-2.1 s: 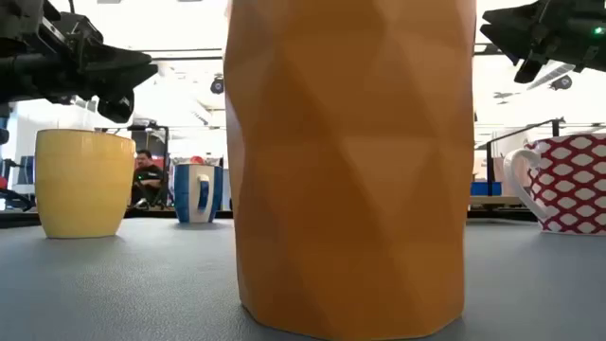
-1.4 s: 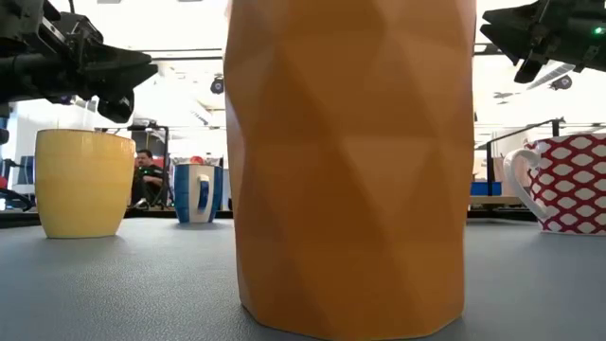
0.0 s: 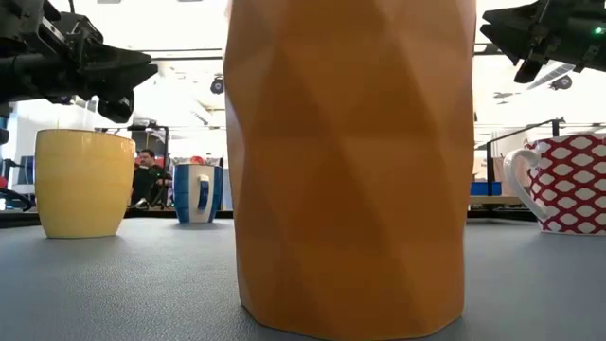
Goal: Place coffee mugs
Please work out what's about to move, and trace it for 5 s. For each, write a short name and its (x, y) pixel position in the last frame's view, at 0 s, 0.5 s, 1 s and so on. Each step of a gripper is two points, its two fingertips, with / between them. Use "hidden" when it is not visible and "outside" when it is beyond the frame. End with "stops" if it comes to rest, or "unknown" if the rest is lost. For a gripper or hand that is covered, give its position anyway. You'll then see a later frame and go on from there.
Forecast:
robot's right gripper: (471, 47)/(470, 56) (471, 48)/(470, 56) (471, 47)/(470, 56) (471, 47)/(470, 57) (471, 46)/(471, 55) (473, 42)/(472, 52) (456, 58)/(456, 69) (476, 111)/(482, 119) (522, 120)/(525, 131) (566, 141)/(567, 149) (591, 146)/(587, 153)

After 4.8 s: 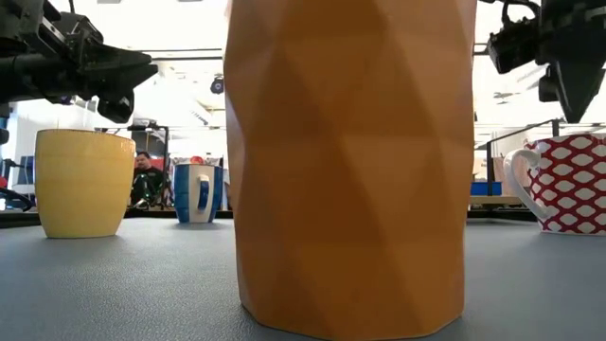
red and white lattice-patterned mug: (570, 184) (570, 184) (580, 184) (535, 181) (523, 188) (523, 188) (524, 188) (525, 188) (540, 187) (520, 170) (493, 156)
robot's right gripper: (581, 134)/(579, 143) (604, 168)/(597, 172) (591, 179)/(591, 179) (523, 177)/(524, 177) (518, 190)/(519, 190) (517, 183)/(518, 183) (548, 170)/(539, 175) (554, 176)/(540, 177) (553, 180)/(553, 180) (520, 166)/(520, 166) (473, 141)/(474, 141)

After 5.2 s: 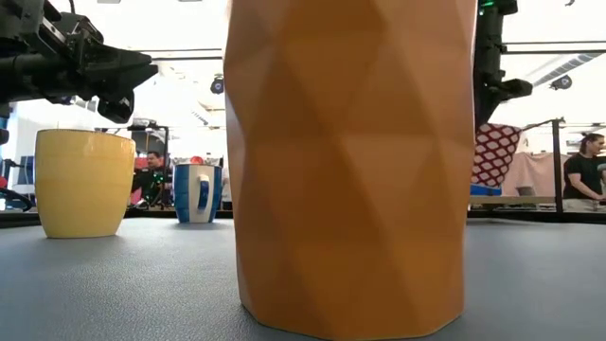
red and white lattice-patterned mug: (489, 155) (501, 166) (495, 166) (489, 167) (483, 168) (486, 168) (488, 168) (480, 170) stops
robot's right gripper: (479, 146)/(479, 146) (489, 160)/(490, 160) (470, 153)/(474, 153) (513, 140)/(515, 139) (507, 146)/(505, 146) (507, 160)/(505, 159) (501, 163)/(501, 163) (471, 162)/(472, 162) (463, 167)/(463, 167) (472, 164)/(472, 164) (468, 168)/(469, 168)

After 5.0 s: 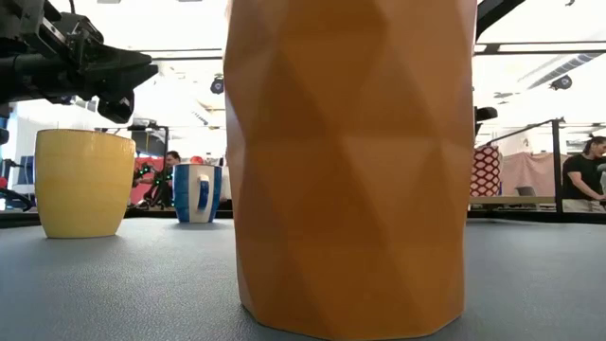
robot's left gripper: (156, 70)/(151, 63) (156, 70)/(151, 63) (156, 70)/(151, 63) (156, 70)/(151, 63) (147, 16)/(142, 9) (179, 76)/(177, 70) (199, 118)/(201, 113) (187, 137)/(188, 137) (194, 163)/(193, 165) (202, 162)/(201, 165) (194, 168)/(193, 170)
robot's right gripper: (468, 168)/(469, 168) (467, 165)/(472, 164) (457, 138)/(461, 138) (426, 91)/(429, 93) (423, 71)/(425, 74) (421, 73)/(424, 76) (423, 74)/(426, 78) (440, 95)/(443, 99) (447, 107)/(450, 111) stops

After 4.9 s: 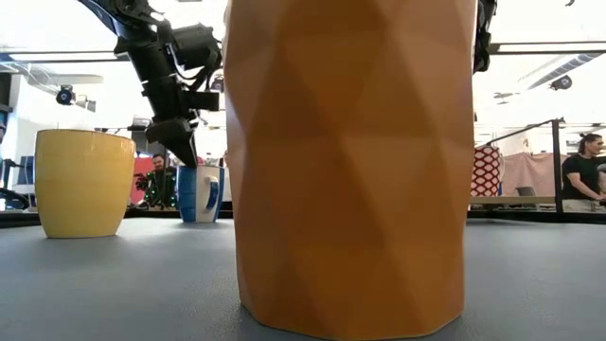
blue and white mug: (201, 193) (196, 193) (202, 192) (221, 188) (240, 185) stops
robot's left gripper: (195, 166)/(194, 169) (194, 173)/(194, 174) (203, 170)/(203, 170) (219, 148)/(219, 148) (240, 146)/(240, 146) (241, 137)/(238, 132) (246, 76)/(243, 66) (216, 64)/(211, 53) (200, 65)/(193, 54) (200, 64)/(192, 54) (196, 67)/(188, 58)
robot's right gripper: (447, 107)/(450, 111) (447, 107)/(450, 111) (447, 107)/(449, 110) (447, 106)/(450, 109) (455, 93)/(457, 97) (443, 106)/(446, 112) (418, 124)/(423, 132) (395, 149)/(402, 156) (391, 165)/(396, 170) (394, 165)/(394, 165) (422, 164)/(422, 164)

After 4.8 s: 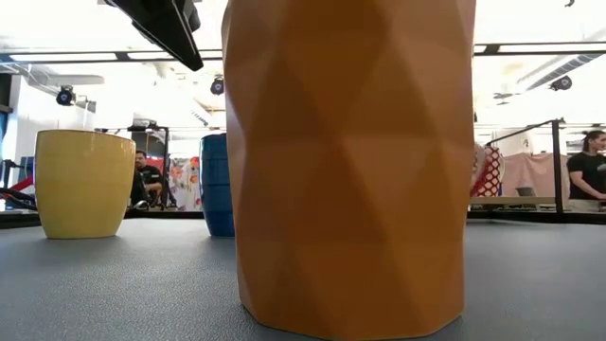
red mug with white handle: (439, 169) (451, 166) (462, 164) (471, 162) (469, 165) (468, 166) (467, 166) (466, 167) (466, 167) (471, 166) (476, 166)
robot's left gripper: (196, 68)/(188, 58) (195, 68)/(187, 58) (211, 69)/(204, 62) (231, 81)/(227, 77) stops
robot's right gripper: (404, 166)/(404, 166) (434, 149)/(434, 149) (451, 137)/(451, 137) (462, 149)/(462, 149) (460, 156)/(460, 156) (459, 157)/(459, 157) (459, 156)/(459, 156) (459, 150)/(462, 150) (437, 137)/(443, 141) (442, 152)/(449, 155) (456, 165)/(457, 166)

